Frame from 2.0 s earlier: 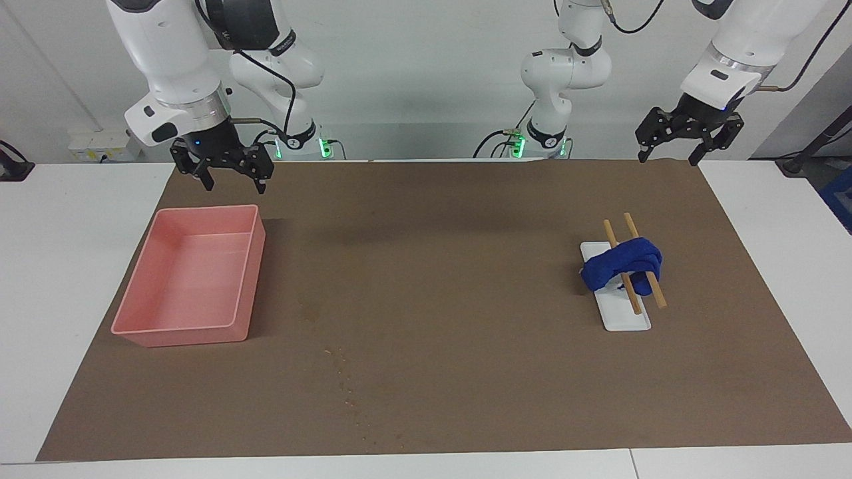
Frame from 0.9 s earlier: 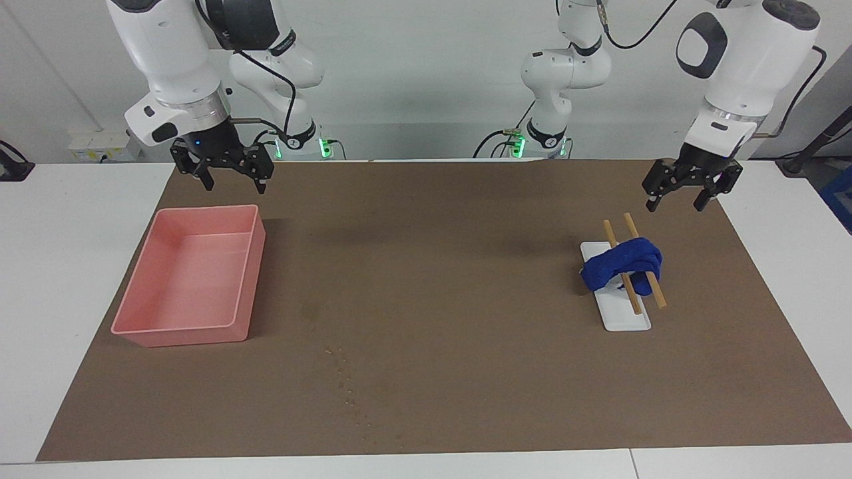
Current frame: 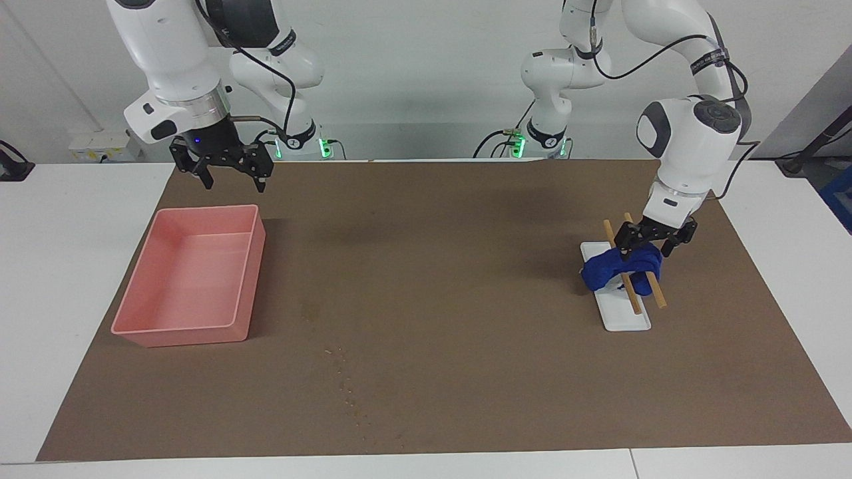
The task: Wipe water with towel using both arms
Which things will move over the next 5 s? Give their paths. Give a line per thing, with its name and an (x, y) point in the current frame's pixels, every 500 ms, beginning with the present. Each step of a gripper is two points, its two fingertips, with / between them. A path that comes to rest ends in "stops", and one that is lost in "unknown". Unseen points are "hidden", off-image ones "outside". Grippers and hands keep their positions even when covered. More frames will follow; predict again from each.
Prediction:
blue towel: (622, 267) (622, 269) (623, 270) (624, 261) (616, 222) (550, 203) (500, 205) (471, 203) (457, 195) (449, 190) (449, 189)
robot's left gripper: (627, 260)/(666, 256) (628, 263)/(662, 258) (649, 262)/(654, 261) (650, 250)/(654, 250) (646, 208)/(650, 207) (578, 186)/(579, 183) (526, 181)/(525, 178) (481, 186)/(480, 183) (460, 170)/(460, 166) stops
robot's right gripper: (211, 181)/(260, 184) (210, 175)/(259, 178) (210, 175)/(259, 178) (210, 175)/(259, 178) (213, 174)/(261, 178) (268, 164)/(304, 176) (374, 162)/(393, 185) (419, 160)/(432, 187) (435, 165)/(446, 194) (434, 171)/(444, 200) (434, 178)/(443, 207)

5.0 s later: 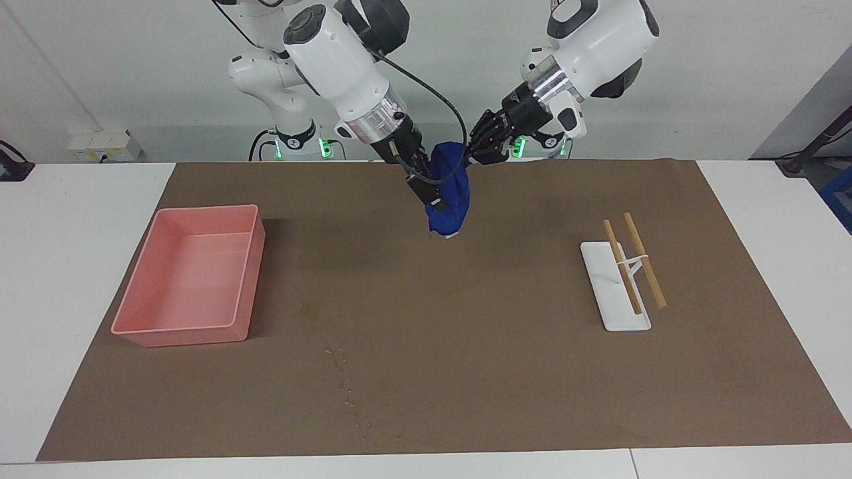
blue towel: (449, 189) (454, 192) (450, 192) (425, 207) (369, 249) (318, 301) (300, 324) (303, 303) (311, 265) (289, 231) (234, 224)
robot's left gripper: (458, 166)/(457, 163) (462, 172)/(461, 168) (457, 171)/(456, 168) (465, 179)/(459, 162) (494, 193)/(514, 183) (573, 193)/(615, 191) (637, 174)/(684, 176) (630, 176)/(680, 179) (627, 178)/(675, 178) (625, 170)/(672, 173) (625, 170)/(671, 173)
robot's right gripper: (435, 178)/(444, 207) (441, 182)/(449, 205) (443, 194)/(445, 201) (429, 204)/(432, 209) (348, 258)/(352, 262) (295, 319)/(301, 322) (291, 330)/(298, 333) (295, 304)/(302, 307) (305, 268)/(311, 271) (291, 233)/(298, 236) (217, 228)/(225, 230)

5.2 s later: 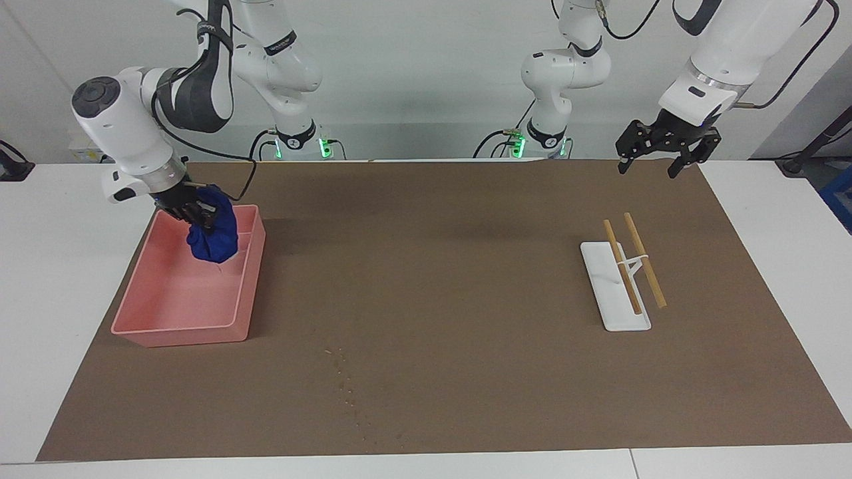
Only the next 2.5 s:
blue towel: (213, 226) (224, 237) (227, 246) stops
robot's right gripper: (204, 230)/(211, 232) (213, 242)/(221, 243) (198, 231)/(227, 236) (167, 195)/(214, 199) (182, 166)/(231, 171) (184, 165)/(233, 169)

